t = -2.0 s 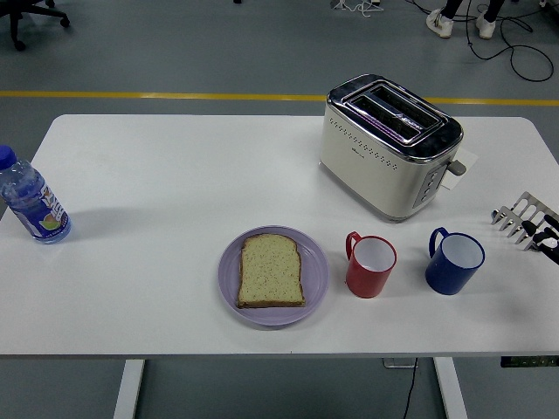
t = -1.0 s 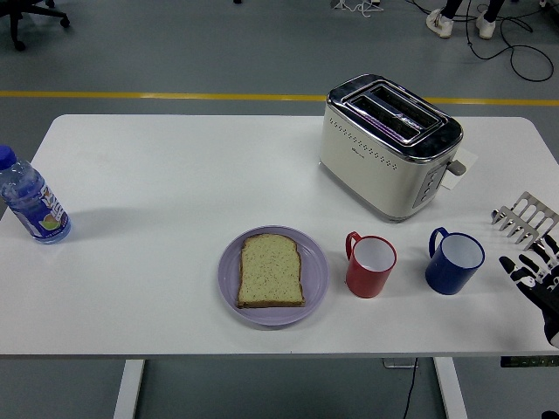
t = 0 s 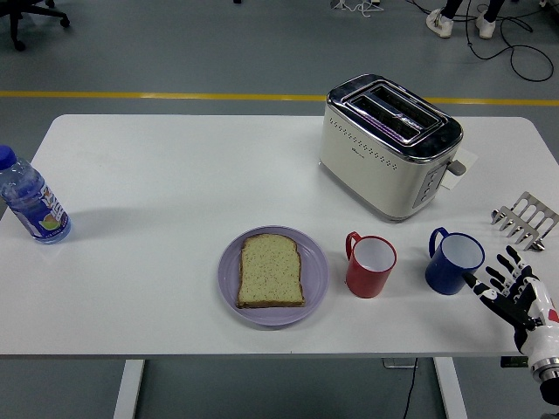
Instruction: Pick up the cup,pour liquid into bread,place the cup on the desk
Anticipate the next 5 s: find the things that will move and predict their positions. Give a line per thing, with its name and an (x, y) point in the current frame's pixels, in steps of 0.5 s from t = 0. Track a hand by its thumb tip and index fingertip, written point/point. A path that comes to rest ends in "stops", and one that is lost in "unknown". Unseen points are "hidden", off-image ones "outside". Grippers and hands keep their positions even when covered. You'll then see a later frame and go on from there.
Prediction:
five-fingered robot hand: (466, 275)/(508, 248) (459, 277)/(503, 251) (446, 274)/(488, 245) (444, 267)/(492, 237) (437, 261)/(486, 231) (439, 265)/(487, 237) (438, 266)/(488, 238) (439, 264)/(489, 237) (435, 257)/(486, 232) (429, 256)/(480, 230) (428, 256)/(477, 230)

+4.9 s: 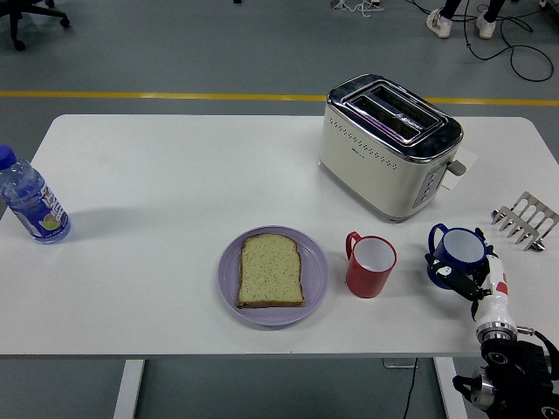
blue mug: (456, 258) (455, 260) (466, 259) (483, 240) (493, 214) (458, 183) (403, 159) (353, 147) (335, 152) (313, 175) (314, 180)
five-fingered robot hand: (427, 256)/(477, 230) (430, 259)/(477, 232) (442, 252)/(481, 230) (460, 234)/(507, 218) (469, 209)/(523, 194) (430, 182)/(482, 155) (373, 165)/(416, 124) (325, 162)/(350, 110) (314, 171)/(311, 114) (305, 197)/(279, 146) (308, 201)/(278, 154)

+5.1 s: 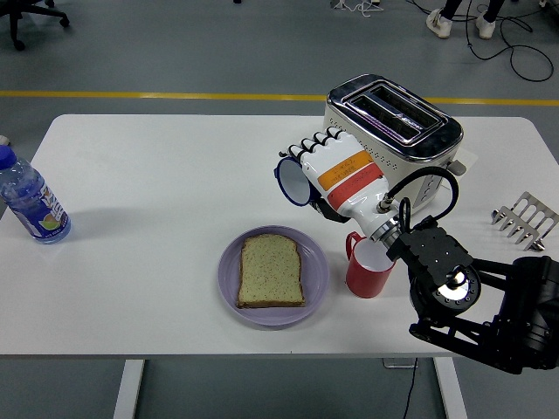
blue mug: (315, 180) (317, 166) (359, 155) (421, 178) (468, 193) (485, 215) (479, 237) (462, 249) (460, 254) (457, 260) (456, 258)
five-fingered robot hand: (309, 201)/(279, 155) (309, 189)/(285, 133) (334, 173)/(346, 119) (395, 183)/(433, 143) (441, 195)/(484, 163) (456, 216)/(491, 182) (452, 237)/(484, 205) (436, 251)/(463, 218) (434, 255)/(460, 223) (432, 260)/(460, 227) (431, 259)/(466, 220)

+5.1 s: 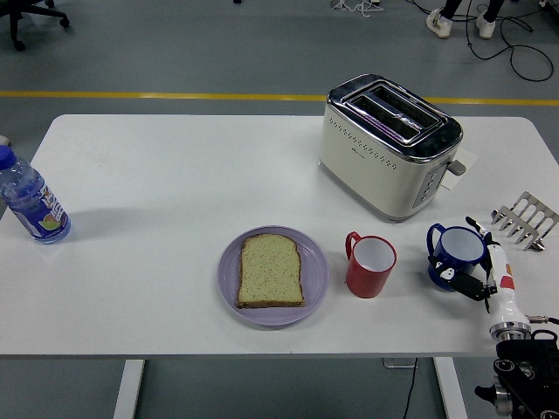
five-fingered robot hand: (431, 258)/(467, 218) (431, 259)/(474, 217) (431, 263)/(475, 219) (433, 263)/(476, 219) (434, 258)/(481, 209) (459, 209)/(513, 159) (525, 186)/(550, 147) (557, 205)/(553, 168) (557, 218)/(555, 184) (557, 222)/(556, 188) (557, 226)/(553, 191)

